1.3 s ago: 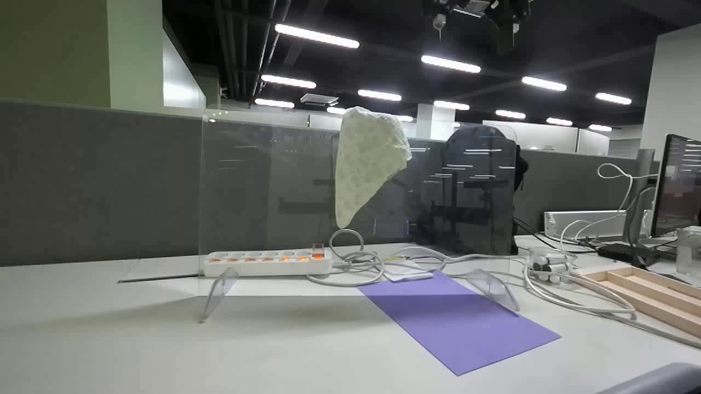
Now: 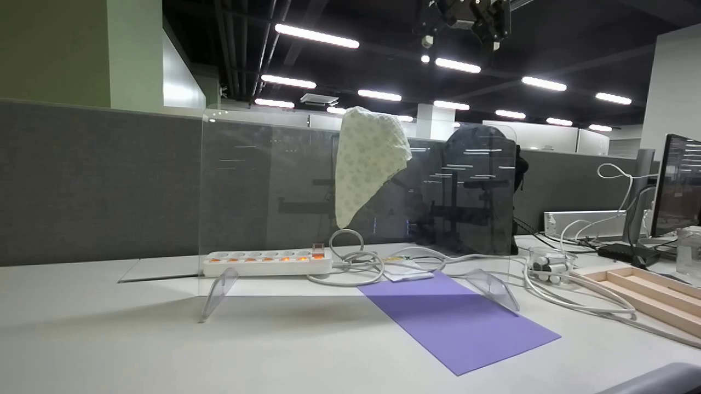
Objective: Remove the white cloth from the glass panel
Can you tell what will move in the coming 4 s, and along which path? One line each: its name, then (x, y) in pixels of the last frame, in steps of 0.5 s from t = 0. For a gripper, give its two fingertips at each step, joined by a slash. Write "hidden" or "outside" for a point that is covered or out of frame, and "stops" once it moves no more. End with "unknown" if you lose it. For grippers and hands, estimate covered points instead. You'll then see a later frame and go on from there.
white patterned cloth: (368, 159) (368, 159) (368, 159) (368, 159) (368, 159) (368, 159) (372, 166) (404, 216) (432, 260)
black robot gripper: (423, 60)/(490, 68) (406, 97)/(460, 102) (402, 116)/(449, 120) (398, 125)/(442, 128) (394, 135)/(433, 137) (390, 148)/(417, 148) (399, 155)/(410, 154) (422, 181)/(429, 180) (441, 205)/(445, 201)

